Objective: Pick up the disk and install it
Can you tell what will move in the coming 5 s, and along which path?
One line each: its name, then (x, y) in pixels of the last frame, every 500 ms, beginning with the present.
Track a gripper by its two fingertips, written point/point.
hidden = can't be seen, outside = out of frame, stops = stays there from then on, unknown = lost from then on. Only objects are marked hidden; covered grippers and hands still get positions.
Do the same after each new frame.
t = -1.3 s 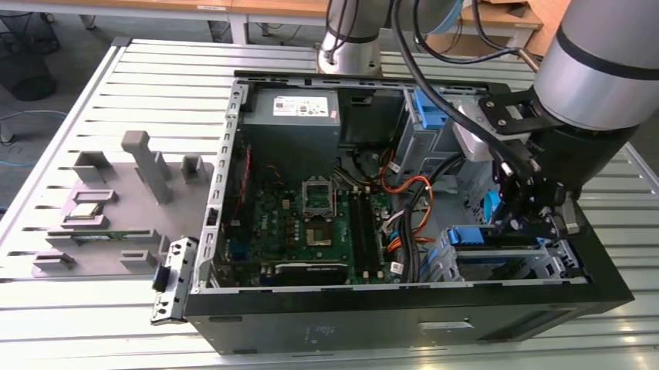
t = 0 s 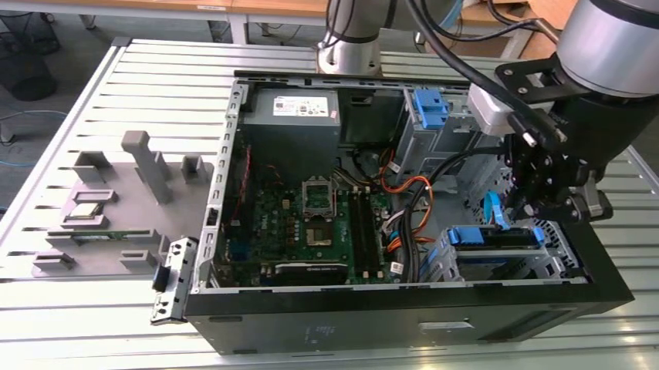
SATA power cable with black connector: (508, 207) (503, 208) (498, 209) (494, 210) (493, 210) (497, 209) (504, 209) (511, 206) (515, 204) stops
gripper: (517, 205)/(523, 215) (517, 205)/(523, 215) (505, 206)/(510, 217) (492, 207)/(498, 218) (492, 207)/(497, 218) (498, 207)/(503, 218) (508, 207)/(513, 217) (519, 207)/(525, 217) (526, 206)/(532, 217) stops

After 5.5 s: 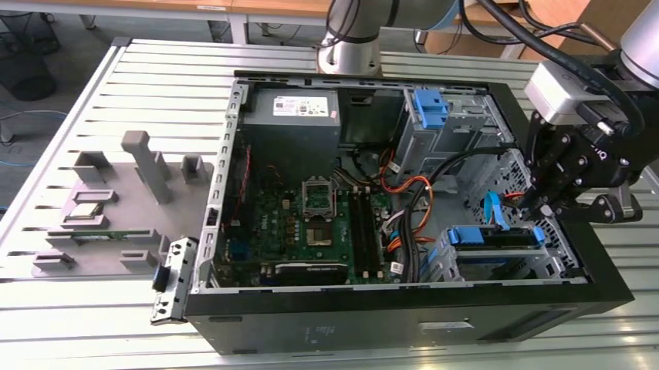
gripper: (529, 206)/(535, 216) (530, 205)/(536, 215) (530, 204)/(536, 214) (530, 203)/(536, 213) (528, 200)/(534, 210) (526, 197)/(532, 207) (526, 194)/(532, 204) (530, 193)/(536, 202) (534, 191)/(540, 201) (537, 189)/(543, 199) (541, 188)/(547, 197)

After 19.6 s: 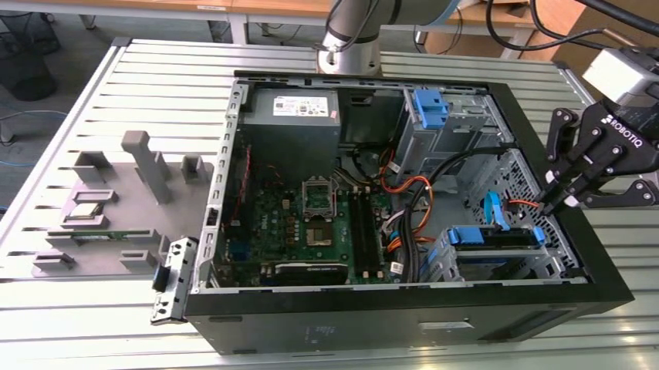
SATA power cable with black connector: (533, 206) (532, 205) (531, 205) (530, 205) (526, 203) (526, 203) (525, 203) (523, 204) (521, 204) stops
gripper: (548, 201)/(555, 210) (549, 203)/(553, 208) (549, 203)/(553, 208) (549, 203)/(553, 208) (543, 202)/(547, 207) (543, 202)/(547, 207) (543, 203)/(547, 207) (536, 204)/(540, 209) stops

